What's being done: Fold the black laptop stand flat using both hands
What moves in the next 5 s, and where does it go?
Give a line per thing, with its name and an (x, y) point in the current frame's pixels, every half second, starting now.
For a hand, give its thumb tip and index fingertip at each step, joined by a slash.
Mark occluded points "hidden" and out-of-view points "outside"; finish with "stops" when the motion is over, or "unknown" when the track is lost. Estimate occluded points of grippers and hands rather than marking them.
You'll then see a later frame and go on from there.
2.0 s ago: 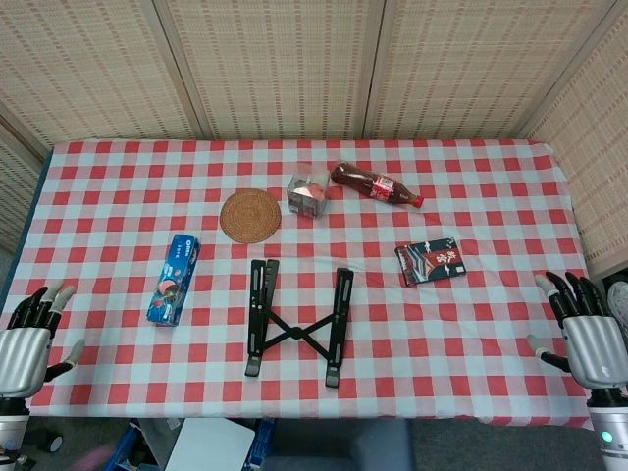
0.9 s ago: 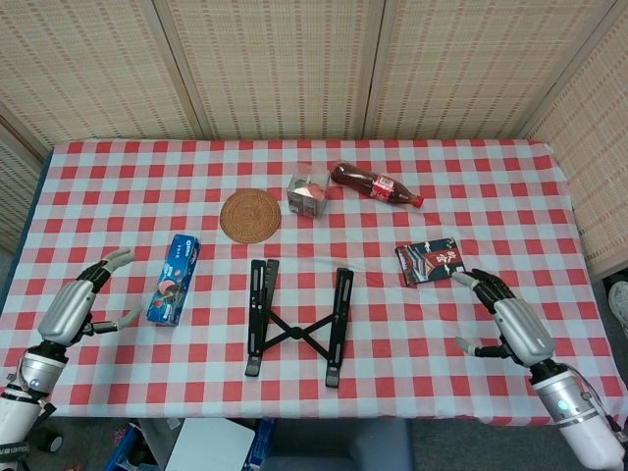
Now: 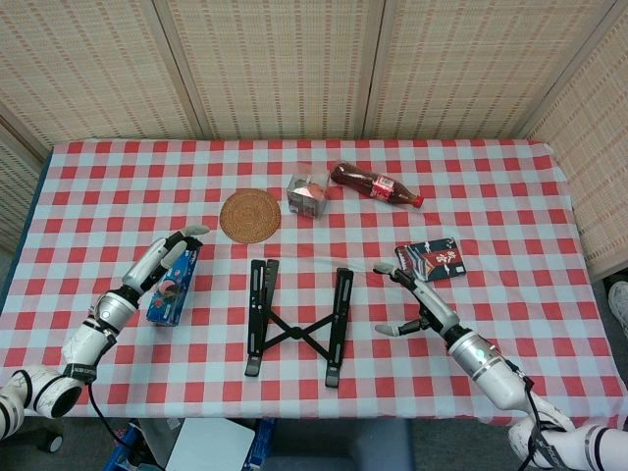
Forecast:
black folding laptop stand: (298, 322) (298, 322) (292, 325) (283, 333) (282, 337) (281, 338) (280, 342) stops
left robot hand: (185, 245)/(208, 230) (199, 236)/(229, 242) (206, 241)/(243, 262) (188, 260)/(231, 283) (169, 299)/(214, 319) (161, 321)/(204, 335) (150, 313)/(194, 325) (170, 314)/(213, 329) (209, 332)/(241, 352) (208, 339)/(240, 356) (199, 340)/(235, 344)
right robot hand: (376, 328)/(374, 269) (347, 320)/(344, 265) (327, 322)/(322, 266) (324, 344)/(310, 286) (330, 375)/(308, 312) (327, 383)/(304, 320) (325, 410)/(295, 346) (326, 423)/(294, 358) (329, 421)/(297, 354) (329, 416)/(299, 350) (319, 398)/(292, 337)

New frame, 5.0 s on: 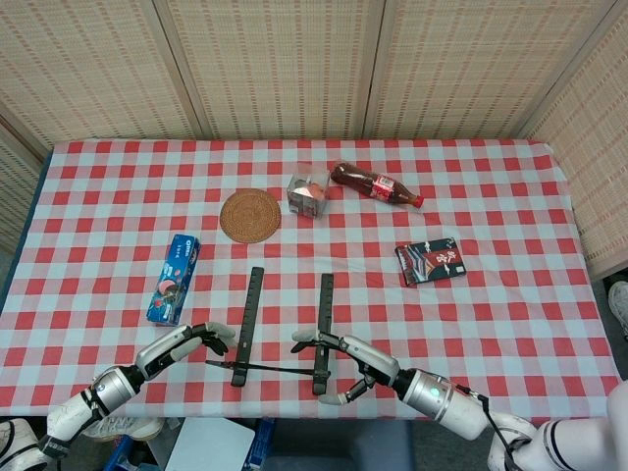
left robot hand: (199, 340)/(235, 344) (202, 340)/(236, 345) (204, 342)/(238, 347) (203, 345)/(236, 344) (201, 364)/(221, 336) (207, 385)/(224, 348) (222, 376)/(230, 354) (228, 372)/(233, 360) stops
right robot hand: (319, 398)/(292, 337) (316, 394)/(292, 339) (317, 398)/(295, 350) (320, 399)/(297, 353) (328, 384)/(303, 333) (337, 368)/(313, 314) (342, 363)/(320, 310) (344, 362)/(322, 308) (346, 361)/(325, 308) (347, 364)/(326, 313) (347, 378)/(333, 342)

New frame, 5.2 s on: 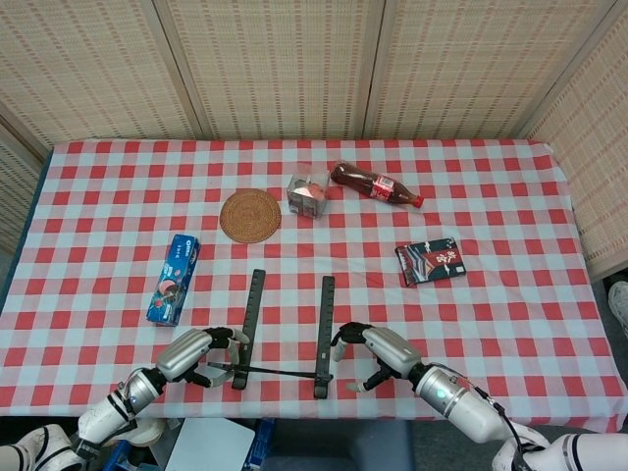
black folding laptop stand: (281, 346) (281, 346) (281, 346) (280, 346) (280, 345) (280, 345) (279, 345) (279, 343) (279, 342) (281, 335) (282, 331)
left robot hand: (233, 372)/(235, 363) (233, 372)/(235, 363) (233, 372)/(235, 363) (233, 372)/(235, 362) (233, 372)/(236, 363) (233, 372)/(236, 363) (232, 372)/(235, 362) (231, 372)/(238, 357) (226, 367)/(240, 336) (204, 349)/(217, 302) (193, 331)/(211, 285)
right robot hand: (346, 386)/(337, 359) (330, 387)/(329, 371) (328, 384)/(329, 372) (327, 381)/(328, 370) (329, 380)/(331, 368) (328, 380)/(331, 367) (324, 379)/(327, 367) (325, 378)/(324, 362) (322, 372)/(316, 332) (319, 346)/(315, 275) (328, 342)/(309, 277)

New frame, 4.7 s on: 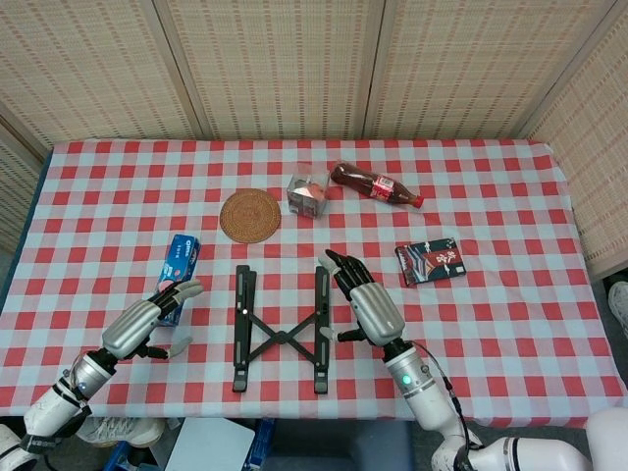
left robot hand: (190, 339)/(202, 288) (195, 326)/(217, 283) (216, 316)/(245, 278) (225, 313)/(256, 280) (229, 317)/(260, 281) (233, 320)/(262, 283) (237, 324)/(268, 283) (247, 327)/(276, 286) (255, 332)/(283, 288) (233, 320)/(256, 273) (215, 315)/(234, 265)
right robot hand: (321, 330)/(320, 257) (334, 350)/(302, 290) (328, 351)/(289, 320) (324, 351)/(285, 320) (323, 347)/(282, 319) (322, 346)/(278, 320) (319, 345)/(274, 318) (312, 345)/(266, 319) (304, 349)/(258, 322) (299, 356)/(252, 335) (298, 357)/(252, 348)

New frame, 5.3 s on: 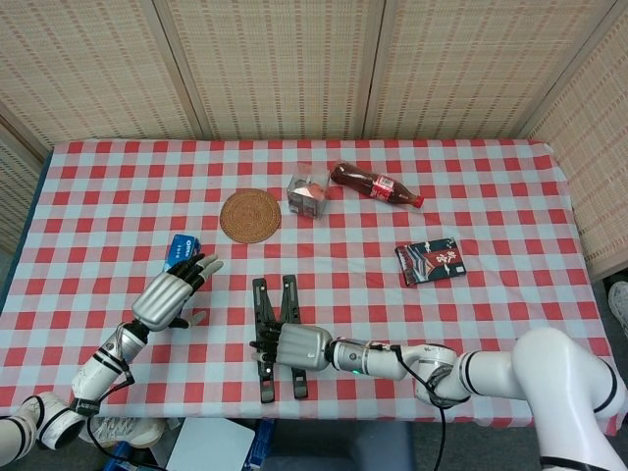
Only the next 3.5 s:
left robot hand: (205, 313)/(222, 263) (198, 311)/(214, 260) (196, 310)/(212, 259) (196, 311)/(212, 261) (198, 311)/(214, 261) (167, 308)/(174, 254) (113, 317)/(106, 261) (80, 331)/(66, 276)
right robot hand: (298, 357)/(252, 355) (296, 357)/(247, 356) (293, 356)/(246, 357) (291, 357)/(246, 356) (290, 358)/(242, 351) (344, 322)/(309, 295) (452, 314)/(435, 268) (515, 333)/(511, 280)

